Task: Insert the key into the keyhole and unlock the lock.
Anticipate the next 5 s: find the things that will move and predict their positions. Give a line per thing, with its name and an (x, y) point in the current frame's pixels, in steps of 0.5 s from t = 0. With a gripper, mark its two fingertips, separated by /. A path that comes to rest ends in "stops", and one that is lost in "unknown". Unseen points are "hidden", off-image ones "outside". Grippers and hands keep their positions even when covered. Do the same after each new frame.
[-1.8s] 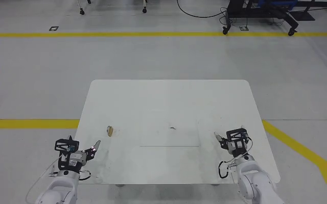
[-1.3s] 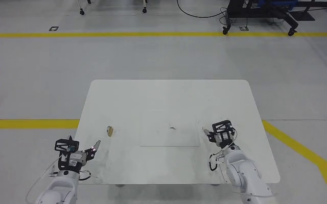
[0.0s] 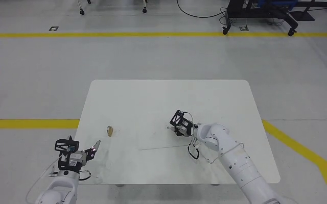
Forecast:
small silver key: (169, 128) (168, 129) hidden (177, 121) hidden hidden hidden hidden (191, 112) (191, 112) (192, 107)
white sheet of paper: (166, 129) (166, 129) (166, 129) (173, 126) stops
robot's left gripper: (68, 138)/(101, 142) (68, 138)/(101, 142) (68, 138)/(101, 142) (68, 138)/(101, 142) (68, 138)/(101, 142) (68, 138)/(101, 142) (68, 138)/(101, 142) (68, 138)/(101, 142) (68, 138)/(101, 142) (68, 138)/(101, 142) (95, 130)/(118, 141)
robot's right gripper: (169, 128)/(173, 121) (167, 130)/(172, 119) (166, 131)/(168, 126) (175, 123)/(175, 123) (178, 125)/(178, 124) (175, 130)/(177, 124) (175, 127)/(175, 127) (179, 115)/(180, 115) (190, 109)/(190, 109) (190, 109)/(190, 109) (191, 101)/(191, 101)

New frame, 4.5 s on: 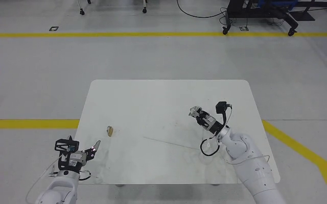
small silver key: (191, 112) (192, 106) (189, 105) (176, 113) (172, 116) (170, 117) (169, 118) (169, 120) (168, 121) stops
robot's left gripper: (68, 138)/(101, 142) (98, 129)/(119, 141) (115, 137)/(129, 150) (146, 146)/(140, 149) (156, 138)/(154, 141) (164, 133)/(164, 132) (166, 129)/(167, 127) (167, 128)/(168, 126) stops
robot's right gripper: (190, 109)/(190, 109) (191, 100)/(191, 100) (190, 101)/(190, 101) (173, 112)/(173, 112) (171, 114)/(171, 114) (170, 113)/(170, 113) (168, 115)/(168, 115) (168, 115)/(168, 115) (167, 116)/(167, 116) stops

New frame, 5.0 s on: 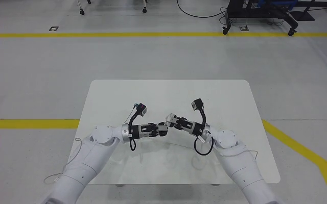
robot's right gripper: (166, 118)/(166, 118) (168, 118)/(168, 119) (167, 119)/(167, 119) (167, 119)/(167, 119) (166, 119)/(166, 119) (166, 120)/(166, 120) (166, 121)/(166, 121) (166, 122)/(166, 122) (168, 122)/(168, 122) (172, 121)/(171, 122) (171, 125)/(170, 126)

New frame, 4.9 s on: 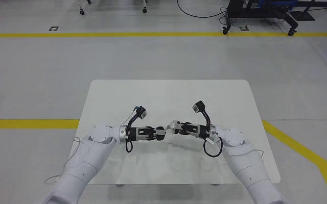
small silver key: (167, 128) (167, 129) (170, 133) (170, 133) (171, 136) (171, 136) (172, 133) (194, 115) stops
robot's left gripper: (166, 132)/(166, 132) (165, 133)/(165, 133) (168, 137)/(168, 137) (168, 136)/(168, 136) (168, 137)/(168, 137) (169, 138)/(169, 138) (164, 135)/(166, 132) (136, 119)/(136, 113) (106, 112)/(115, 115) (106, 119)/(126, 126) (106, 123)/(122, 127)
robot's right gripper: (170, 125)/(170, 126) (174, 125)/(173, 127) (171, 130)/(170, 131) (171, 131)/(171, 131) (170, 135)/(170, 135) (170, 136)/(170, 136) (173, 134)/(173, 134) (195, 117)/(195, 117) stops

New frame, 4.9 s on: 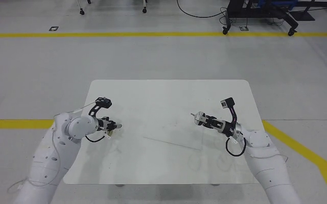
small silver key: (194, 115) (194, 115) (194, 115) (194, 115) (194, 115) (194, 115) (194, 115) (194, 115) (194, 115) (194, 114) (193, 107)
brass padlock: (110, 131) (110, 131) (111, 131) (116, 128) (122, 126) (124, 126) (125, 126) (126, 123) (129, 109) (132, 108) (144, 106)
robot's left gripper: (107, 122)/(123, 126) (105, 128)/(115, 131) (109, 128)/(116, 130) (116, 125)/(116, 125) (125, 126)/(125, 126) (124, 122)/(129, 124) (125, 122)/(126, 123) (126, 124)/(127, 124) (128, 105)/(129, 105) (128, 106)/(128, 106) (137, 101)/(138, 101)

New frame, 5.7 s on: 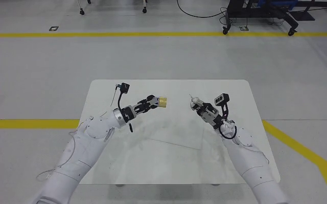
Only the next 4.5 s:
small silver key: (192, 97) (184, 94) (178, 92) (176, 94) (174, 95) (184, 94) (187, 96) (182, 103) (181, 105) (181, 106)
brass padlock: (161, 102) (168, 102) (171, 103) (168, 103) (165, 103) (161, 103) (159, 103) (161, 98) stops
robot's left gripper: (158, 99)/(158, 99) (169, 101)/(169, 101) (169, 99)/(169, 99) (170, 100)/(170, 100) (167, 99)/(168, 99) (163, 97)/(163, 97) (163, 99)/(163, 98) (168, 94)/(168, 94) stops
robot's right gripper: (192, 98)/(192, 98) (184, 92)/(184, 92) (179, 93)/(179, 93) (179, 92)/(178, 92) (173, 95)/(173, 95) (188, 96)/(188, 96) (189, 97)/(189, 97) (181, 107)/(181, 107) stops

